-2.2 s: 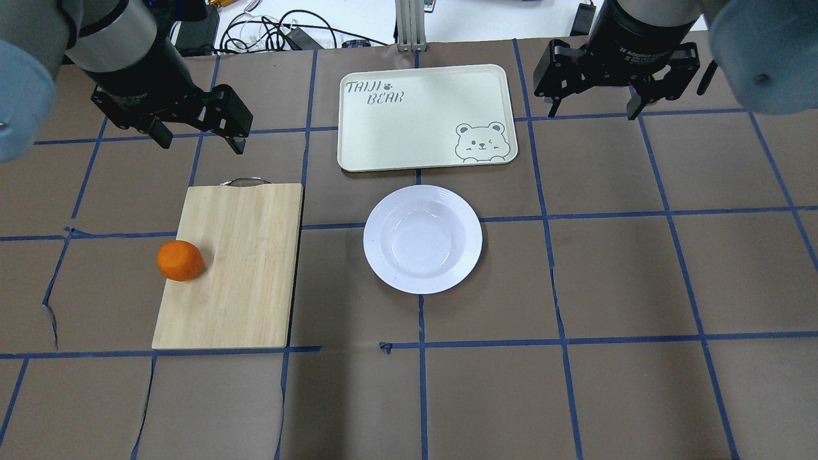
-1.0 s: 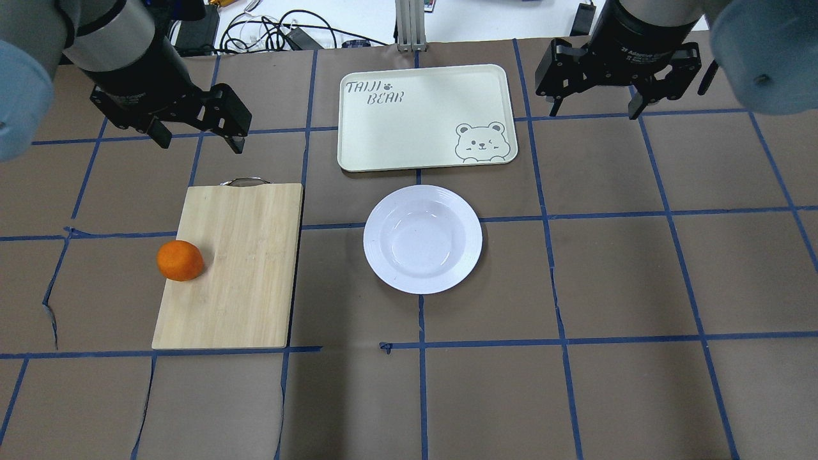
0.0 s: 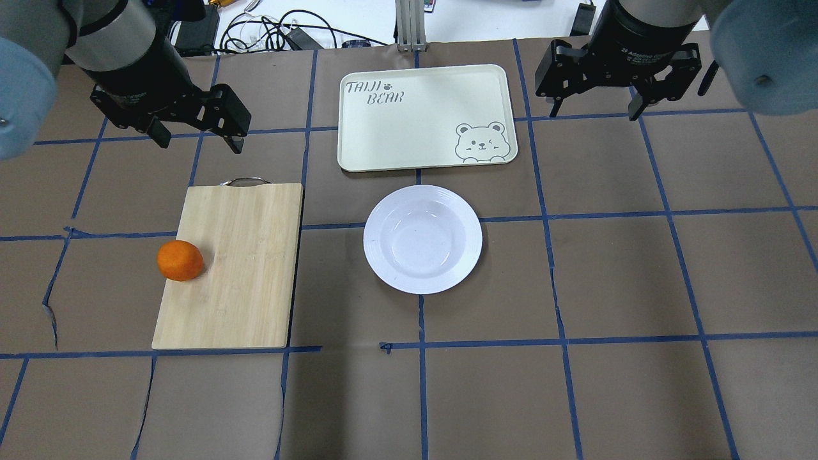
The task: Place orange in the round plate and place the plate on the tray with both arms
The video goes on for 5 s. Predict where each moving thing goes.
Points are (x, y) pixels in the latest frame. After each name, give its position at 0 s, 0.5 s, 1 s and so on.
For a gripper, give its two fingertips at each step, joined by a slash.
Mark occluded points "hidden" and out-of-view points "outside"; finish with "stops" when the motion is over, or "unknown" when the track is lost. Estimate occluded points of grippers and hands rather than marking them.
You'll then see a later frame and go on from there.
orange: (180, 261) (180, 261) (180, 261) (180, 261) (180, 261) (182, 259) (189, 252) (257, 231) (376, 226) (414, 236) (422, 239)
robot's left gripper: (170, 143)/(237, 147) (171, 151)/(236, 154) (169, 192)/(227, 196) (152, 237)/(203, 243) (152, 253)/(199, 261) (158, 262)/(201, 269) (177, 249)/(211, 254) (258, 230)/(296, 225) (372, 236)/(406, 221) (407, 251)/(444, 234) (377, 211)/(424, 197)

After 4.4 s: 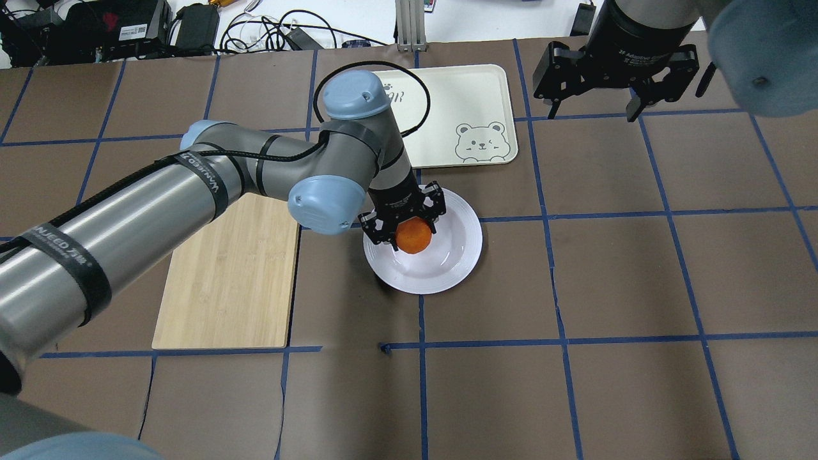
white round plate: (423, 239) (423, 239) (423, 239) (423, 239) (423, 239) (423, 239) (423, 239) (423, 239) (422, 239) (421, 238) (421, 219)
robot's left gripper: (407, 250)/(442, 234) (384, 219)/(430, 204) (309, 160)/(367, 154) (248, 142)/(314, 138) (205, 139)/(272, 136) (194, 141)/(262, 137) stops
robot's right gripper: (555, 112)/(627, 115) (557, 114)/(628, 116) (541, 121)/(603, 131) (494, 165)/(542, 178) (467, 206)/(507, 219) (453, 218)/(490, 232) (450, 225)/(486, 239) (449, 233)/(483, 247) (448, 239)/(471, 247) (454, 243)/(461, 246) (456, 235)/(458, 236)

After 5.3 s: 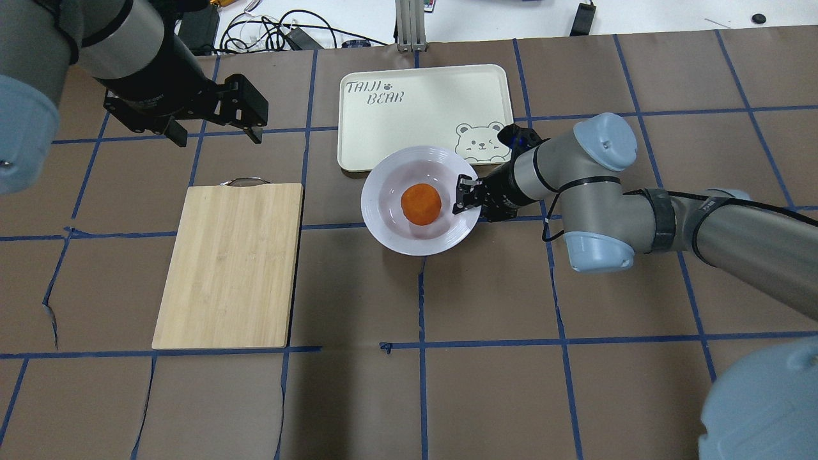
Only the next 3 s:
orange: (421, 204) (420, 144) (419, 108) (408, 99) (422, 99) (432, 98) (431, 97)
white round plate: (421, 201) (421, 141) (421, 105) stops
robot's right gripper: (456, 212)/(459, 213) (456, 143)/(458, 145) (453, 112)/(455, 114) (451, 114)/(460, 121) (474, 98)/(506, 117) (536, 85)/(584, 97) (571, 94)/(643, 103)

